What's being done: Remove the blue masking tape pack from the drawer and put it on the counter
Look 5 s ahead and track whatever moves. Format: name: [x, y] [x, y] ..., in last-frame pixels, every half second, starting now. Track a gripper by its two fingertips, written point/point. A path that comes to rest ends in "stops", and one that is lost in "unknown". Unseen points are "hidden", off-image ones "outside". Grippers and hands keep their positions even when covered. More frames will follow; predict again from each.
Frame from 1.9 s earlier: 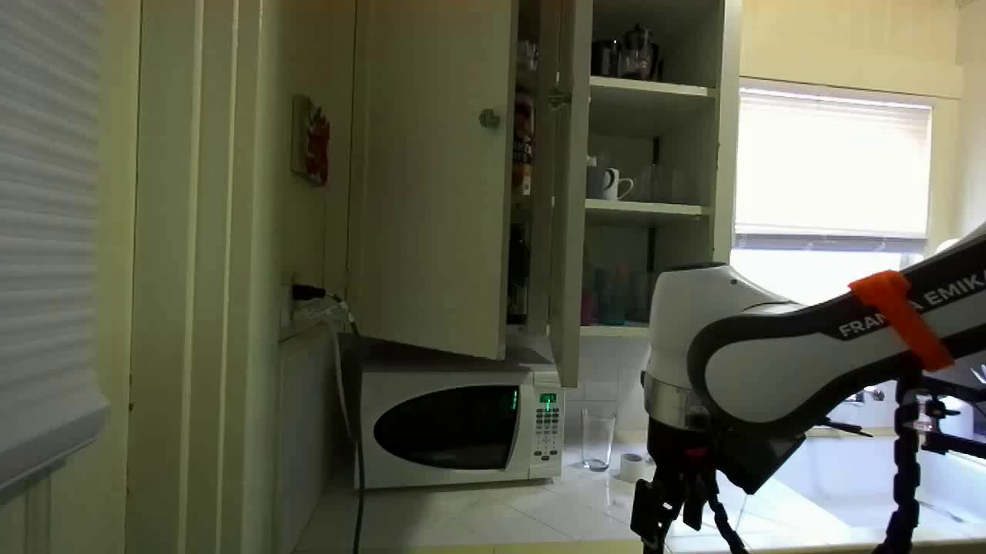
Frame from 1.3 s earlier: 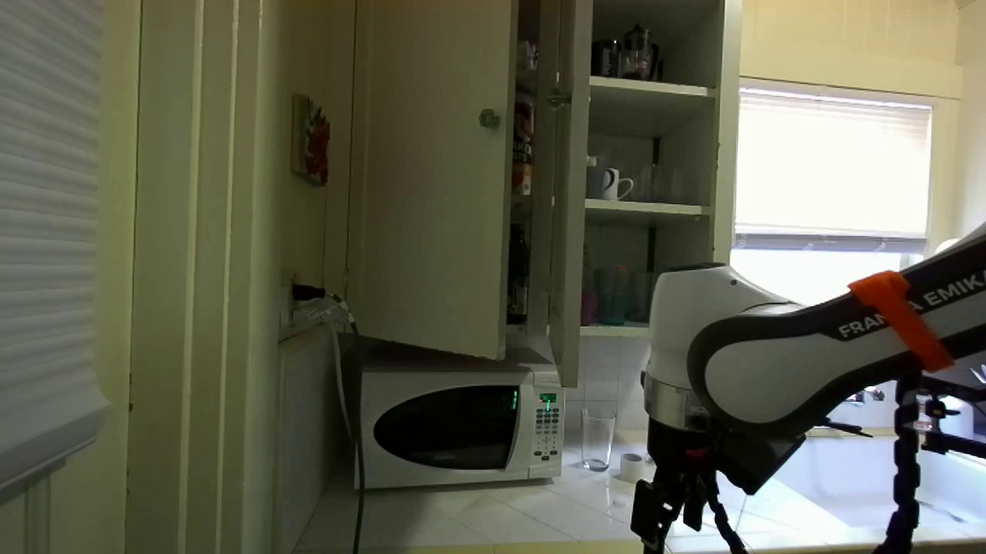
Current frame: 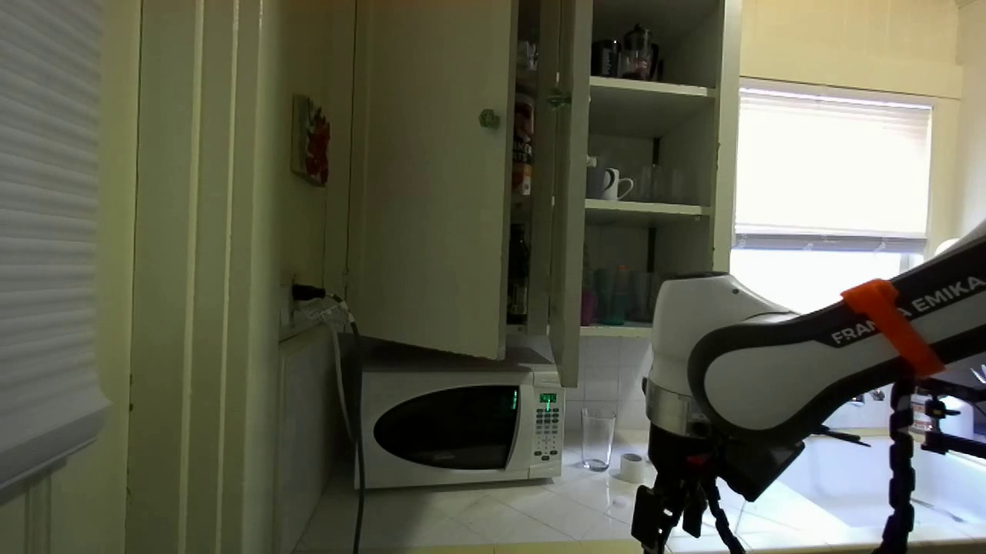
gripper: [690, 533]/outside outside outside outside outside outside outside outside outside outside outside

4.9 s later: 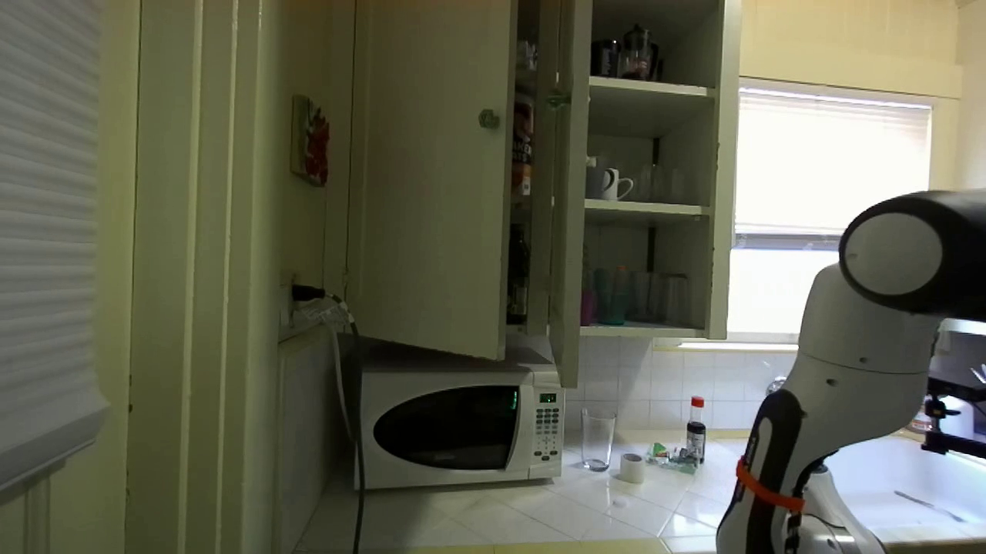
blue masking tape pack: hidden hidden hidden [803, 539] [785, 503] [763, 469] [729, 447] [694, 452] [664, 460] [667, 481] [669, 491]
gripper: outside outside outside [823, 539]/[790, 537] [794, 478]/[762, 473] [789, 476]/[758, 471] [744, 448]/[714, 443] [700, 450]/[672, 444] [678, 464]/[652, 458] [682, 487]/[655, 481] [698, 460]/[656, 451]

